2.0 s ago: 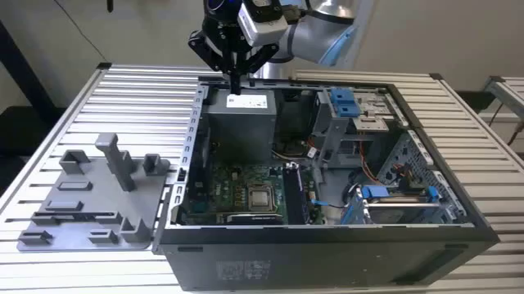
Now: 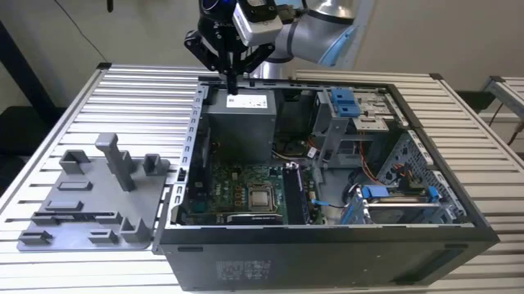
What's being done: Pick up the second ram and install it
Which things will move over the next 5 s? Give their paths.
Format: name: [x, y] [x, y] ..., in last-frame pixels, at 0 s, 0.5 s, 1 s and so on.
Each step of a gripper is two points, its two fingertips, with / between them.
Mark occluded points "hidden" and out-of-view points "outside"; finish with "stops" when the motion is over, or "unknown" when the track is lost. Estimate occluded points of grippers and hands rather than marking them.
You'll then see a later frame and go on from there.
gripper: [233, 90]/[232, 90] [228, 90]/[227, 90] [221, 90]/[220, 90] [213, 90]/[213, 90] [206, 90]/[206, 90] [198, 90]/[198, 90] [191, 90]/[191, 90] [185, 90]/[184, 90] [177, 90]/[177, 90] [168, 89]/[168, 89] [158, 89]/[157, 89]

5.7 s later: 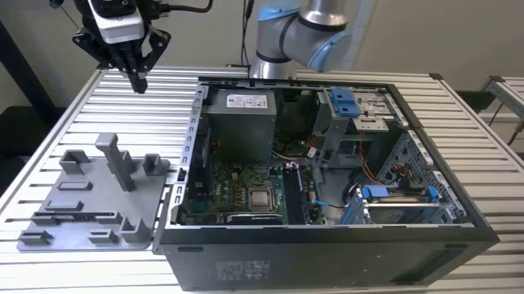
gripper: [142, 89]/[141, 89] [129, 89]/[128, 89] [116, 89]/[116, 89] [106, 89]/[105, 89] [98, 89]/[98, 89] [89, 89]/[89, 89] [80, 89]/[80, 89] [75, 89]/[75, 89] [73, 89]/[73, 89] [71, 90]/[70, 90] [67, 95]/[66, 95]

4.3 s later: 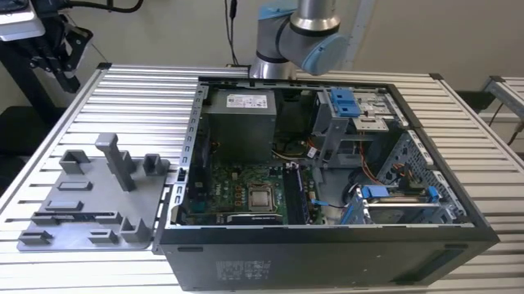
gripper: [72, 89]/[72, 89] [69, 93]/[68, 93] [64, 98]/[63, 98] [57, 104]/[57, 104] [50, 111]/[49, 111] [43, 119]/[43, 119] [37, 128]/[36, 128] [34, 131]/[34, 131] stops

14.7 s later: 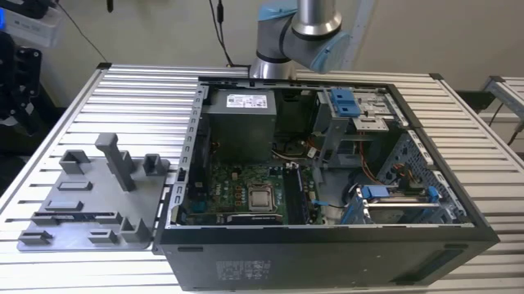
gripper: [29, 132]/[29, 132] [29, 132]/[29, 133] [30, 133]/[29, 133] [30, 133]/[30, 134] [30, 133]/[30, 134] [30, 133]/[30, 134] [30, 133]/[29, 134] [34, 128]/[26, 139] [37, 123]/[21, 144] stops

